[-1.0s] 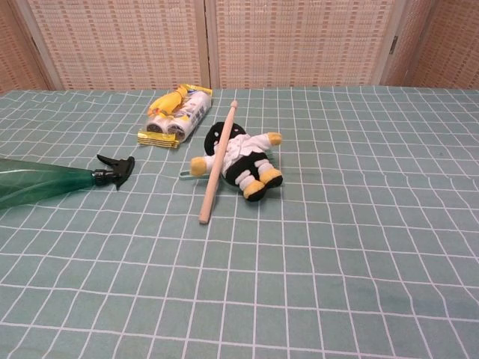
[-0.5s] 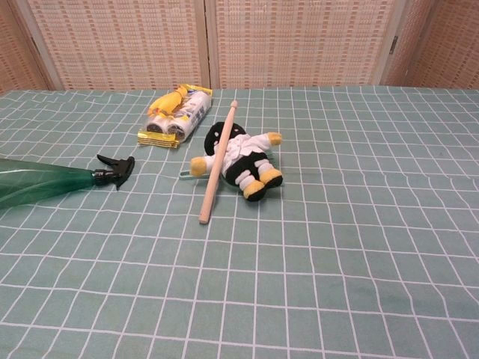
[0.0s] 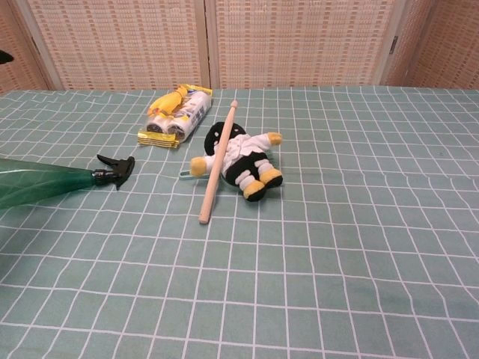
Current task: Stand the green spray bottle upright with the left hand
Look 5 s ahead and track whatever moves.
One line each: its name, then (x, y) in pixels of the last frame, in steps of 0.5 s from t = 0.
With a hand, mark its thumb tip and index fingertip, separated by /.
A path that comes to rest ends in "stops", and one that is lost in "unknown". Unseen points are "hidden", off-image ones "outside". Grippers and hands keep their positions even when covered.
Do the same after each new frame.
green spray bottle: (36, 182) (36, 182) (36, 182) (36, 182) (36, 182) (37, 180) (40, 153) (44, 90) (41, 44) (54, 44) (69, 69)
left robot hand: (0, 120)/(13, 59) (60, 168)/(76, 108) (74, 171)/(82, 114) (74, 187)/(90, 141) (69, 194)/(87, 156) (73, 196)/(84, 163) (87, 154)/(90, 117) (77, 63)/(72, 40) (43, 0)/(38, 0) (45, 2)/(40, 0) (64, 13)/(58, 0)

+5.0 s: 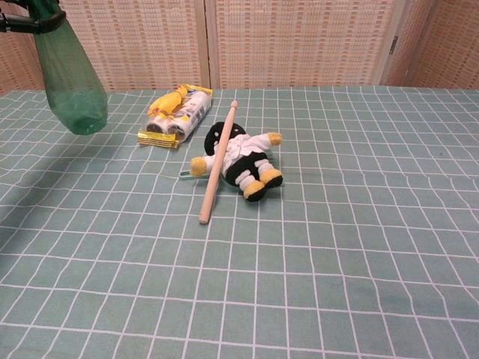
green spray bottle: (69, 69) (78, 94) (81, 103) (80, 105) (79, 110) (77, 110) (75, 110) (72, 110) (78, 110) stops
left robot hand: (64, 13)/(58, 0) (72, 43)/(67, 35) (75, 55)/(73, 40) (75, 57)/(73, 31) (79, 72)/(77, 36) (79, 85)/(74, 33) (75, 92)/(71, 45) (71, 96)/(65, 43) (70, 112)/(65, 51) (65, 124)/(60, 69) outside

